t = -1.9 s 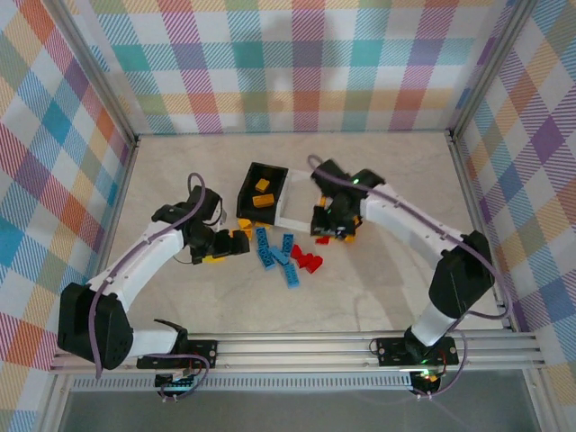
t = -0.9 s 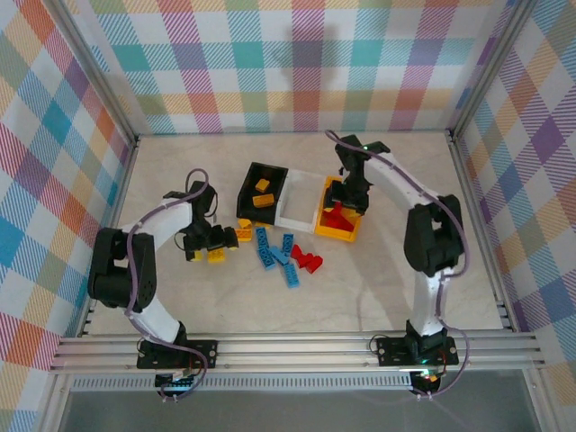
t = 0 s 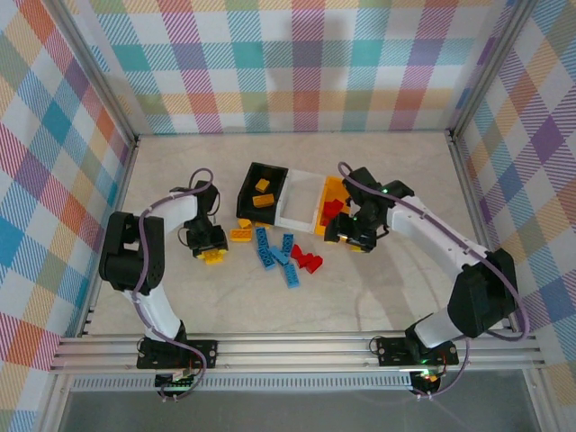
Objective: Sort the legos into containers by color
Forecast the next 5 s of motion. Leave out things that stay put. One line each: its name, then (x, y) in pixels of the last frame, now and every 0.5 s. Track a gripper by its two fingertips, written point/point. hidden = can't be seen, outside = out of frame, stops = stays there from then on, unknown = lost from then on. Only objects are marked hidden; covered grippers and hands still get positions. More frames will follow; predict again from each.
red lego brick: (314, 264) (314, 264) (314, 264) (314, 264) (314, 264) (314, 264) (322, 262) (330, 255) (334, 233) (337, 209) (337, 207)
yellow lego brick: (212, 257) (220, 229) (239, 212) (258, 195) (271, 185) (271, 190) stops
robot's left gripper: (207, 256)/(221, 252) (212, 227)/(225, 222) (239, 183)/(251, 176) (258, 174)/(270, 168) (256, 174)/(276, 164) (236, 192)/(260, 181) (226, 218)/(253, 207) (221, 233)/(250, 222) (218, 264)/(247, 253) (217, 248)/(246, 236) (226, 235)/(249, 228)
robot's right gripper: (329, 242)/(349, 248) (309, 255)/(329, 257) (311, 264)/(332, 266) (311, 264)/(333, 267) (309, 269)/(330, 271) (301, 264)/(322, 267) (316, 266)/(327, 267) (327, 262)/(334, 263) (334, 203)/(341, 205) (333, 204)/(344, 207) (340, 213)/(354, 218)

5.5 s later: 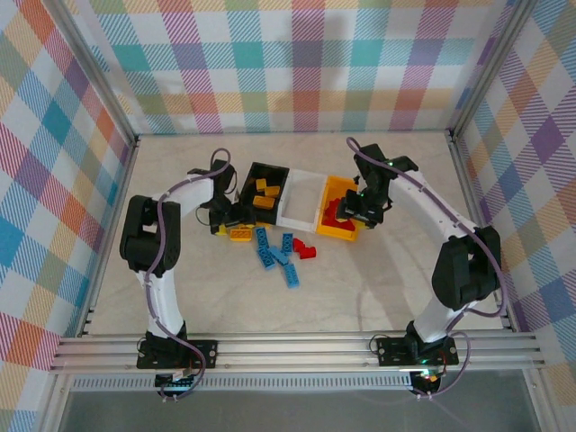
long yellow lego brick: (240, 235) (240, 236) (234, 242) (230, 246) (239, 210) (255, 184) (269, 188) stops
blue lego brick: (291, 275) (291, 275) (291, 275) (291, 275) (291, 275) (291, 275) (291, 275) (291, 275) (293, 275) (302, 266) (320, 246)
robot's left gripper: (228, 232)/(250, 227) (228, 236)/(248, 231) (229, 247)/(245, 242) (231, 250)/(239, 247) (230, 208)/(238, 206) (258, 183)/(267, 181) (260, 193)/(274, 188) (244, 182)/(264, 176) (209, 219)/(231, 211) (206, 234)/(229, 225) (224, 253)/(247, 243)
robot's right gripper: (341, 220)/(356, 224) (338, 219)/(353, 224) (336, 223)/(351, 228) (338, 227)/(353, 232) (337, 238)/(352, 244) (335, 259)/(350, 264) (313, 279)/(330, 280) (285, 282)/(303, 280) (284, 277)/(301, 273) (295, 277)/(305, 274) (316, 255)/(326, 255)

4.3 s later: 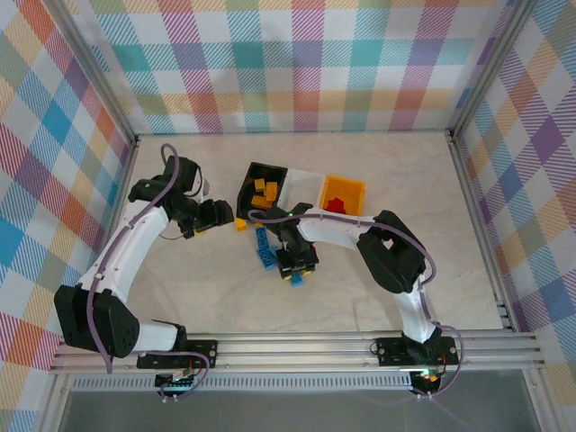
blue lego brick: (295, 274) (313, 254) (318, 223) (300, 194) (296, 200) (293, 204) stops
blue lego brick: (262, 238) (262, 238) (262, 238) (262, 238) (262, 238) (262, 238) (265, 231) (273, 212) (281, 193) (300, 196) (303, 207)
robot's left gripper: (206, 229)/(229, 221) (208, 241)/(232, 231) (235, 263)/(258, 254) (232, 273)/(255, 264) (234, 275)/(256, 265) (248, 249)/(268, 240) (255, 239)/(271, 233) (257, 240)/(265, 237) (264, 203)/(272, 201) (299, 197)/(307, 195) (298, 199)/(316, 196)
robot's right gripper: (289, 277)/(302, 274) (306, 279)/(315, 277) (316, 222)/(326, 224) (291, 190)/(299, 192) (291, 198)/(304, 201) (303, 202)/(319, 207) (314, 225)/(330, 231) (309, 220)/(326, 226) (312, 240)/(329, 246) (324, 251)/(342, 258) (321, 255)/(342, 261)

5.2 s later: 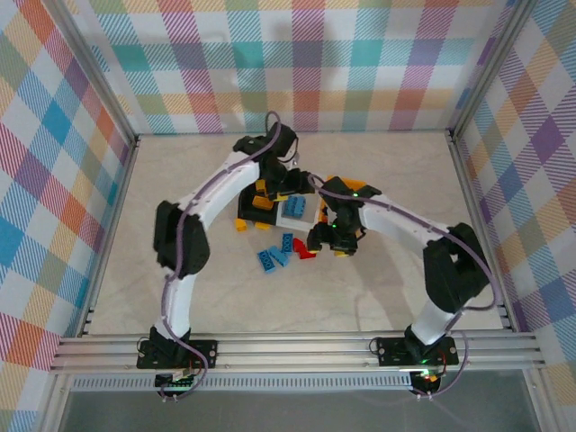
red lego brick: (307, 253) (307, 253) (306, 253) (311, 256) (312, 256) (315, 254) (336, 229) (343, 209) (339, 199) stops
robot's left gripper: (287, 197)/(309, 193) (237, 231)/(261, 223) (227, 237)/(250, 227) (229, 238)/(252, 228) (228, 238)/(252, 228) (228, 242)/(251, 231) (233, 241)/(257, 231) (233, 263)/(262, 252) (241, 270)/(269, 261) (243, 271)/(270, 263) (247, 269)/(272, 266)
robot's right gripper: (313, 251)/(334, 254) (299, 250)/(319, 249) (295, 249)/(314, 247) (302, 259)/(320, 257) (302, 258)/(321, 255) (306, 257)/(321, 254) (328, 224)/(343, 224) (334, 206)/(351, 208) (338, 209)/(356, 213) (338, 226)/(357, 230) (333, 228)/(352, 232)

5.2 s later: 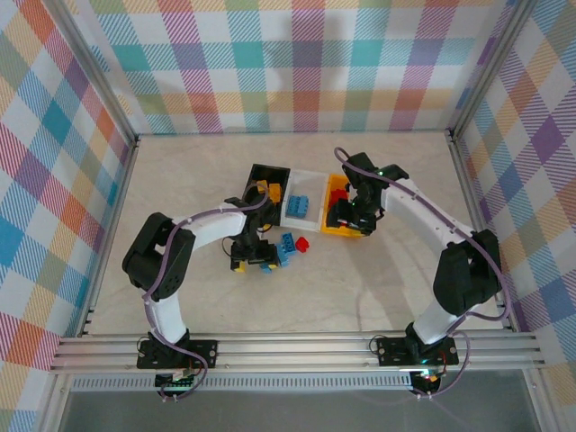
blue lego brick: (265, 262) (259, 259) (274, 236) (295, 208) (312, 200) (312, 201) hidden hidden hidden (315, 196) (315, 196)
robot's left gripper: (245, 269)/(270, 267) (252, 260)/(264, 260) (254, 257)/(261, 257) (288, 198)/(295, 198) (305, 196)/(316, 196) (290, 194)/(310, 194) (226, 223)/(250, 220) (215, 234)/(239, 230) (212, 239)/(236, 235) (214, 241)/(238, 236) (220, 246)/(244, 241)
robot's right gripper: (332, 227)/(351, 232) (328, 229)/(347, 233) (328, 230)/(347, 234) (333, 238)/(352, 243) (336, 246)/(356, 251) (313, 250)/(333, 253) (295, 242)/(316, 246) (295, 242)/(313, 249) (296, 244)/(310, 249) (303, 247)/(311, 249) (329, 226)/(337, 229)

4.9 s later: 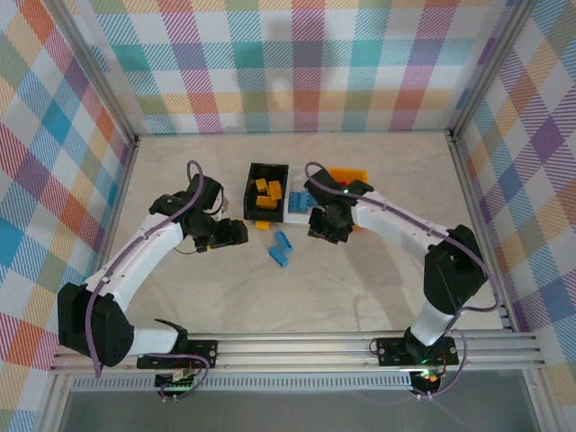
blue lego brick: (283, 241) (283, 241) (283, 241) (283, 241) (283, 241) (286, 242) (297, 245) (307, 207) (309, 188) (305, 183) (303, 181)
robot's left gripper: (218, 245)/(242, 240) (226, 260)/(249, 254) (229, 263)/(253, 257) (234, 262)/(258, 255) (218, 269)/(242, 261) (214, 273)/(239, 263) (215, 273)/(239, 264) (223, 272)/(246, 262) (225, 271)/(250, 261) stops
robot's right gripper: (317, 235)/(325, 237) (346, 204)/(359, 209) (338, 211)/(355, 218) (300, 253)/(318, 255) (277, 243)/(295, 242) (279, 245)/(294, 243) (290, 249)/(297, 248) (299, 222)/(305, 222) (307, 182)/(313, 183) (296, 178)/(307, 181) (289, 210)/(307, 211)

